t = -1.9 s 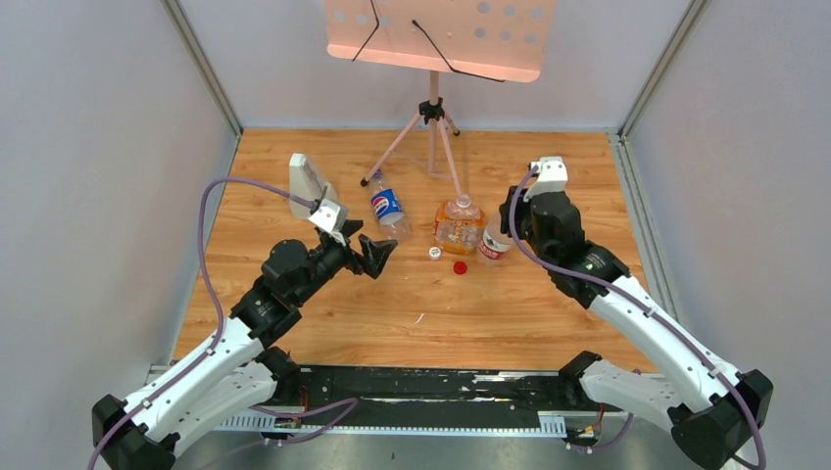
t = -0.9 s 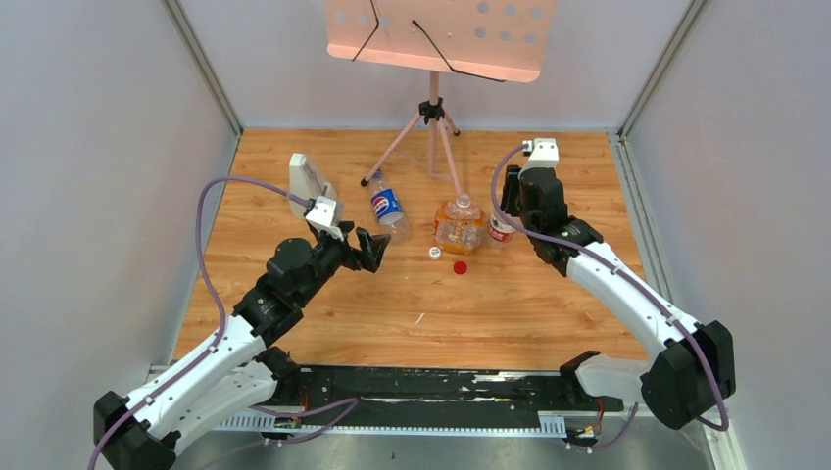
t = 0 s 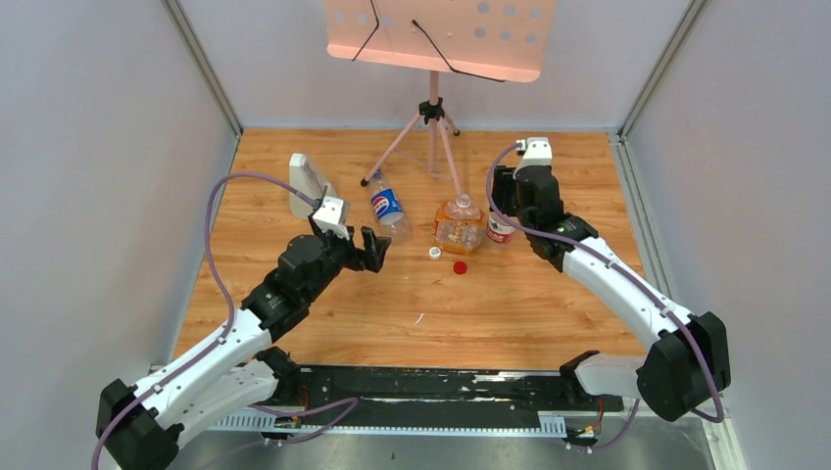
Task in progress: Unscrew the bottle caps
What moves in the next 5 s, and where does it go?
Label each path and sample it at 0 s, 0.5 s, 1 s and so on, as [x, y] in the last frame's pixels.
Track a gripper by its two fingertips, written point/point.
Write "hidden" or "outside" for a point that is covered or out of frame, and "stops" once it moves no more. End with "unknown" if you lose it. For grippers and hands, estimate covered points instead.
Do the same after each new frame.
Pepsi bottle with blue label: [387, 208] [387, 208] [387, 208] [391, 199] [393, 201] [390, 216] [411, 239] [422, 251] [422, 261] [420, 288] [419, 297]
blue bottle cap: [375, 175] [375, 175] [382, 174] [394, 167] [400, 168] [409, 175] [449, 199] [468, 215] [466, 223] [459, 244] [460, 254]
robot's left gripper: [354, 227]/[389, 237] [361, 227]/[396, 230] [364, 208]/[394, 202] [368, 217]/[395, 209] [375, 221]/[393, 217] [365, 242]/[383, 243] [385, 254]/[396, 266] [397, 263]/[404, 279] [398, 259]/[408, 284] [427, 268]/[425, 295] [437, 296]/[432, 310]
robot's right gripper: [496, 190]/[522, 189] [503, 182]/[541, 183] [500, 194]/[533, 195] [491, 206]/[521, 206] [487, 213]/[516, 213] [472, 232]/[497, 231] [460, 229]/[476, 226] [461, 223]/[470, 223] [459, 224]/[465, 223] [452, 255]/[454, 247] [455, 263]/[455, 252]

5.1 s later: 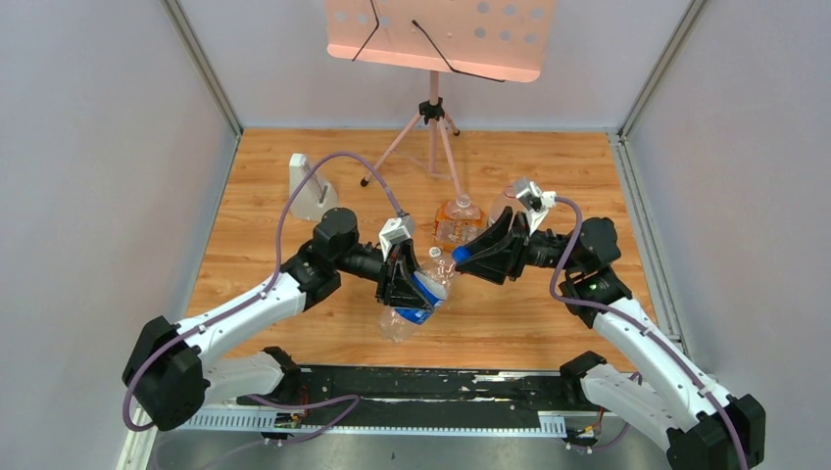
Pepsi bottle with blue label: [419, 297] [411, 282] [403, 272] [404, 269] [408, 271] [410, 272] [410, 274] [411, 281] [412, 292] [407, 274] [405, 267]
blue bottle cap: [461, 256] [456, 243] [447, 242] [447, 245] [453, 252] [455, 254] [455, 256] [456, 263] [458, 272] [451, 252] [449, 245]
robot's left gripper: [437, 296]/[434, 306] [421, 271]/[425, 281] [412, 270]/[417, 282] [416, 260]/[421, 274] [420, 268]/[424, 282] [420, 270]/[424, 284] [419, 272]/[423, 285] [420, 277]/[423, 291] [424, 291]/[425, 305] [415, 269]/[419, 283] [413, 263]/[418, 276]
robot's right gripper: [456, 263]/[455, 252] [459, 249]/[471, 234] [462, 239]/[472, 238] [454, 249]/[460, 247] [449, 245]/[454, 244] [450, 248]/[456, 246] [451, 251]/[455, 249] [451, 259]/[455, 254] [456, 278]/[458, 260] [449, 249]/[463, 237] [447, 248]/[457, 244]

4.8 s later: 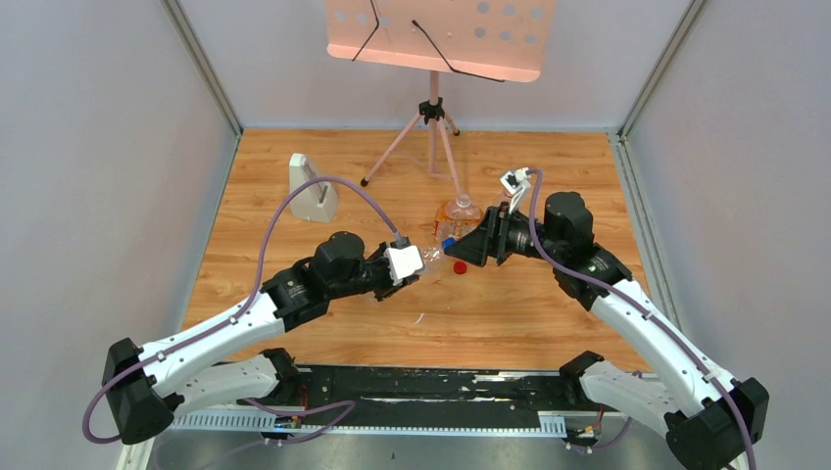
Pepsi bottle with blue label: [405, 267] [405, 267] [406, 269] [406, 281] [408, 292] [405, 278] [404, 271] [405, 275] [408, 283] [407, 282] [402, 273]
blue bottle cap: [449, 245] [448, 245] [449, 247] [450, 260] [452, 272] [448, 253] [448, 249] [449, 254] [452, 262] [450, 256] [446, 250]
robot's left gripper: [414, 264]/[418, 277] [413, 264]/[417, 277] [414, 264]/[418, 277] [416, 271]/[420, 285] [420, 293]/[420, 306] [414, 272]/[417, 285] [413, 265]/[417, 279] [413, 266]/[417, 279] [419, 281]/[421, 294] [421, 284]/[422, 298] [411, 268]/[415, 281]
robot's right gripper: [446, 249]/[458, 243] [446, 247]/[454, 245] [446, 245]/[451, 243] [449, 257]/[452, 251] [451, 276]/[451, 264] [451, 258]/[461, 240] [445, 247]/[453, 244] [445, 247]/[450, 246] [449, 266]/[450, 257] [451, 270]/[455, 246] [448, 245]/[460, 239]

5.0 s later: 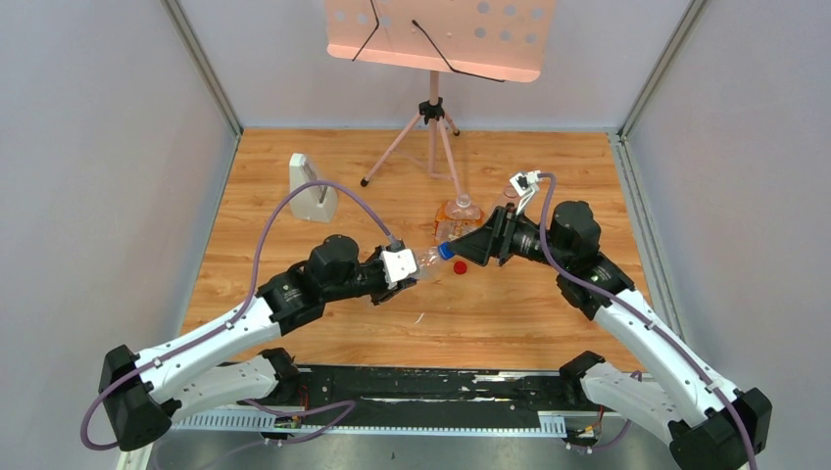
robot's right gripper: [447, 245]/[459, 240] [445, 243]/[452, 242] [444, 246]/[448, 245] [446, 253]/[449, 246] [447, 262]/[454, 246] [450, 244]/[462, 238] [447, 241]/[457, 240] [445, 243]/[450, 243] [449, 250]/[453, 245] [452, 255]/[458, 242] [452, 243]/[464, 239]

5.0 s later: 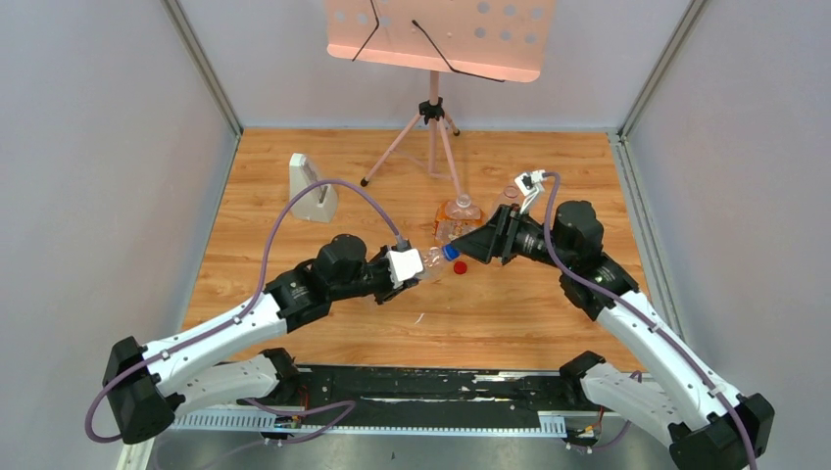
Pepsi bottle with blue label: [408, 271] [404, 267] [404, 267] [406, 284] [407, 284] [403, 272] [401, 269] [401, 270] [404, 277] [410, 299] [410, 298]
blue bottle cap: [451, 252] [446, 246] [445, 247] [448, 261] [448, 259] [445, 247] [442, 247] [443, 250] [446, 258] [454, 277] [457, 274]
robot's left gripper: [413, 268]/[417, 281] [409, 260]/[414, 273] [409, 261]/[414, 274] [417, 282]/[418, 294] [415, 281]/[416, 293] [411, 267]/[415, 279] [406, 261]/[410, 273] [406, 263]/[410, 275] [413, 272]/[415, 284] [420, 298]/[419, 309] [421, 300]/[419, 310]
robot's right gripper: [451, 243]/[463, 240] [447, 244]/[456, 245] [445, 246]/[450, 245] [449, 263]/[451, 255] [453, 271]/[459, 250] [452, 242]/[465, 239] [445, 237]/[456, 240] [442, 242]/[446, 244] [446, 255]/[449, 250] [455, 280]/[454, 266] [457, 283]/[456, 263]

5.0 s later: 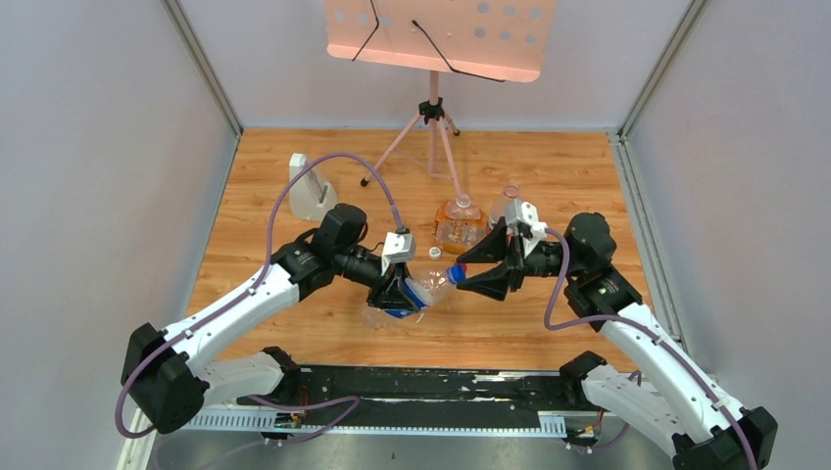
Pepsi bottle with blue label: [410, 297] [405, 282] [403, 272] [401, 269] [404, 270] [411, 284] [404, 272] [397, 260] stops
blue bottle cap: [457, 274] [452, 258] [447, 251] [444, 248] [448, 249] [457, 266] [464, 270] [472, 274] [470, 291] stops
robot's left gripper: [421, 298]/[419, 308] [412, 277]/[414, 288] [410, 266]/[414, 278] [409, 263]/[413, 275] [412, 266]/[415, 278] [423, 284]/[422, 296] [421, 295]/[420, 306] [404, 260]/[408, 271] [404, 250]/[409, 261] stops
robot's right gripper: [457, 283]/[456, 260] [454, 251]/[467, 233] [449, 240]/[460, 240] [443, 244]/[450, 246] [446, 247]/[451, 246] [456, 270]/[457, 259] [469, 284]/[470, 269] [472, 265]/[480, 263] [469, 291]/[479, 291] [465, 289]/[478, 289] [460, 278]/[480, 278]

